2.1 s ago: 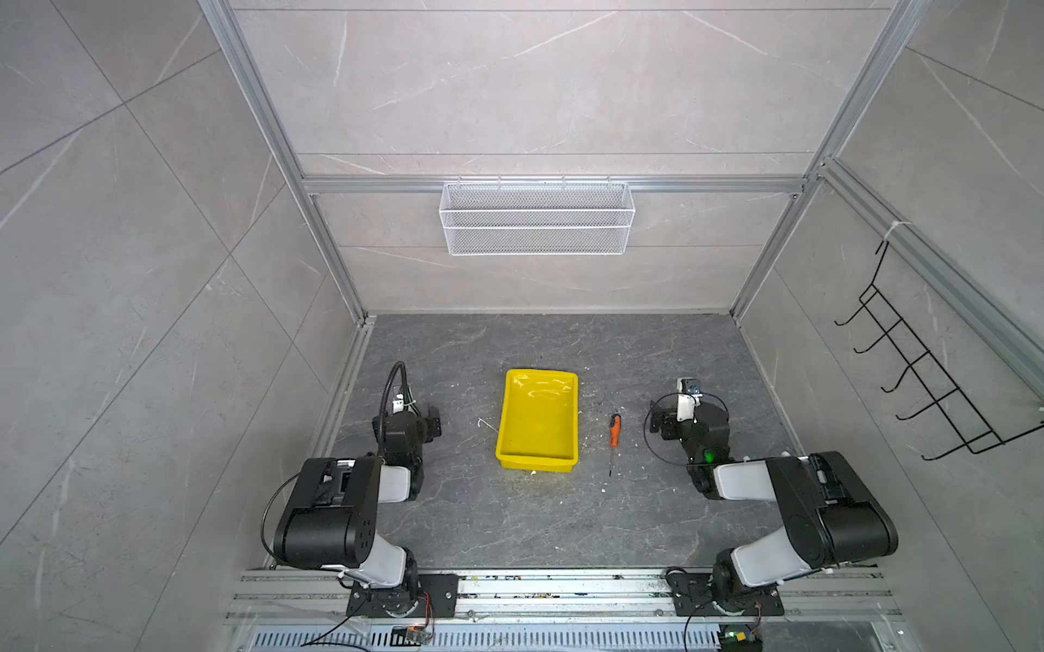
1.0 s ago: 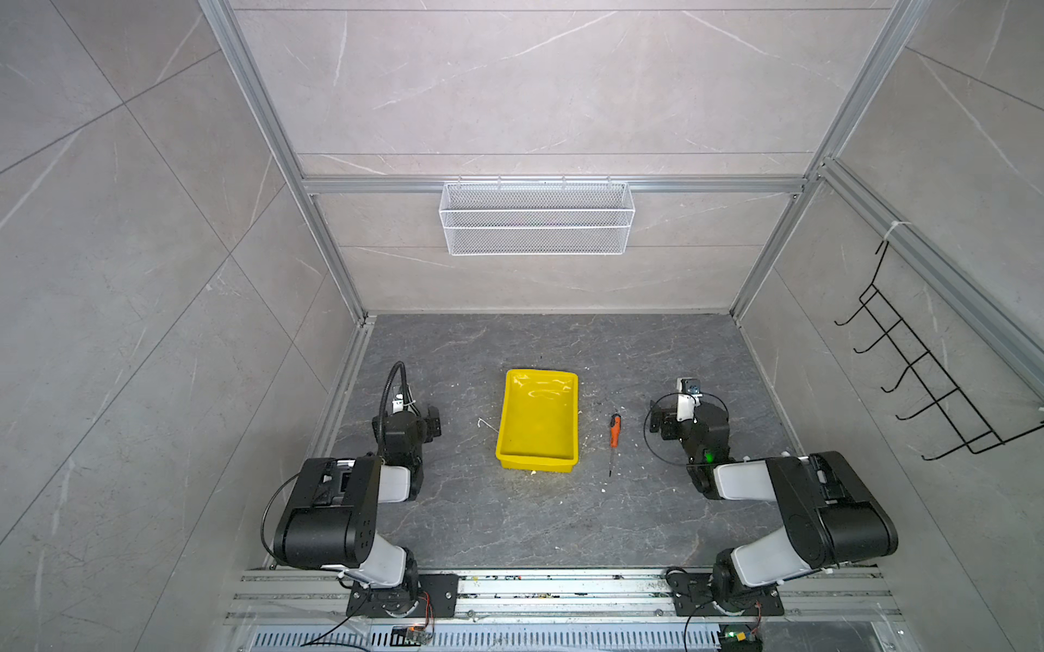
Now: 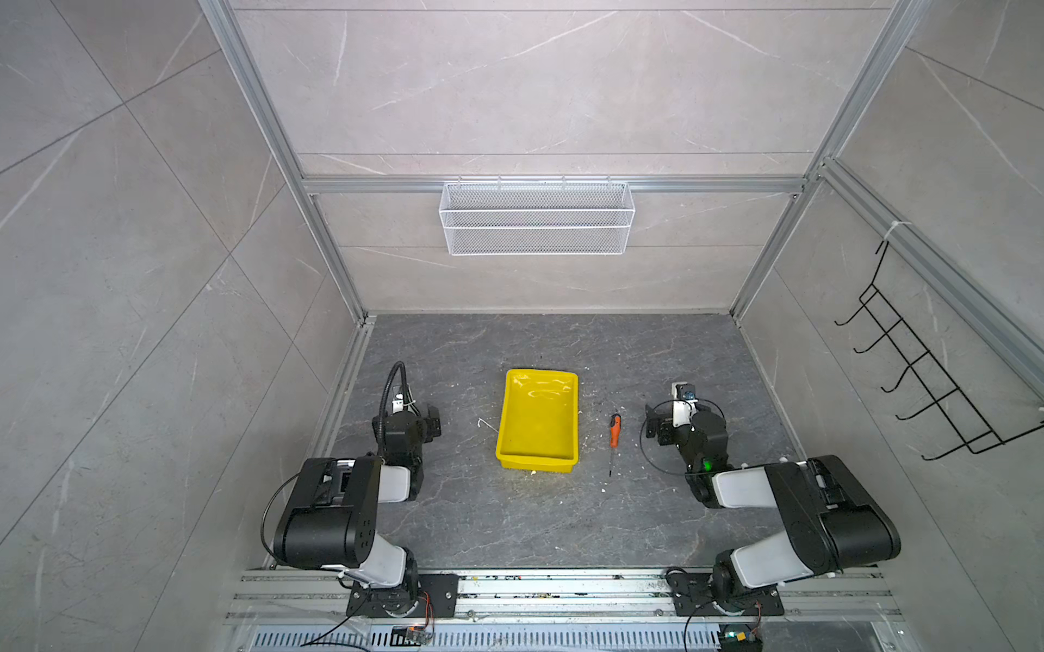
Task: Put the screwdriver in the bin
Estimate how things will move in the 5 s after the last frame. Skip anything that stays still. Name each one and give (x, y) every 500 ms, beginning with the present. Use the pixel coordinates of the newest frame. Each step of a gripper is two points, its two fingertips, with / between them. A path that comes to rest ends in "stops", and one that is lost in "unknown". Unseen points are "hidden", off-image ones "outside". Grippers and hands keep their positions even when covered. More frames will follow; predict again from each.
left gripper: (388, 407)/(432, 407) (388, 407)/(432, 407) (388, 407)/(432, 407) (401, 398)/(445, 400) (410, 418)/(448, 424) (407, 433)/(443, 438) (406, 452)/(440, 458) (407, 453)/(441, 459) (413, 450)/(447, 457) (420, 447)/(454, 456) (424, 444)/(458, 454)
right gripper: (649, 407)/(693, 407) (643, 419)/(687, 414) (662, 367)/(711, 363) (664, 368)/(701, 367) (649, 408)/(682, 409) (606, 437)/(636, 437) (599, 437)/(628, 437) (602, 436)/(626, 436) (604, 434)/(622, 434) (609, 439)/(623, 439) (600, 437)/(615, 437)

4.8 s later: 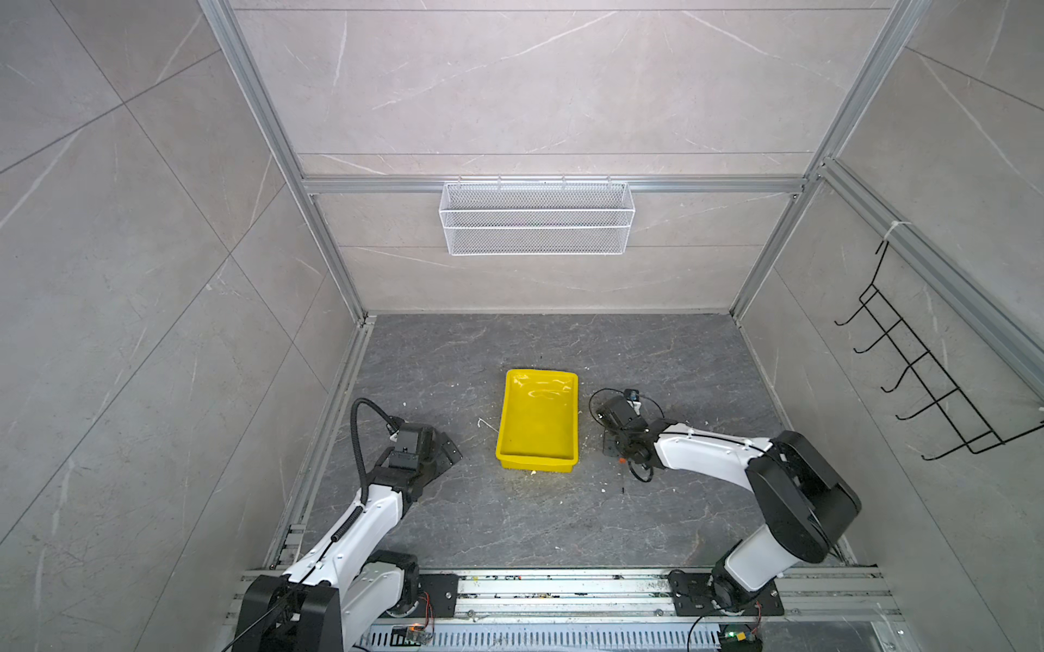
orange-handled screwdriver: (621, 456) (589, 425) (542, 422) (520, 422) stops
right gripper: (613, 448)/(628, 448) (581, 419)/(595, 419) (535, 415)/(549, 415) (511, 412)/(531, 413) (539, 410)/(565, 410) (627, 414)/(657, 414) (663, 427)/(701, 427) (676, 424)/(722, 426) (667, 411)/(718, 412) (660, 404)/(707, 404) (658, 403)/(702, 403)

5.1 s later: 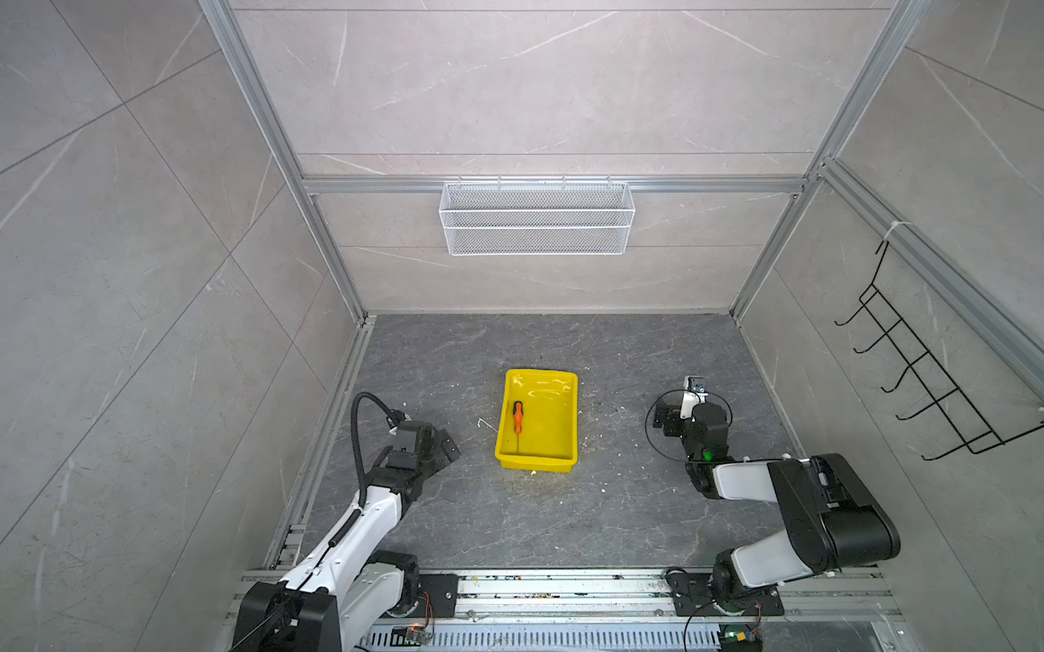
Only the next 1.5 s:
left gripper: (421, 445)/(455, 455) (401, 407)/(445, 412) (394, 407)/(438, 410) (385, 406)/(429, 406)

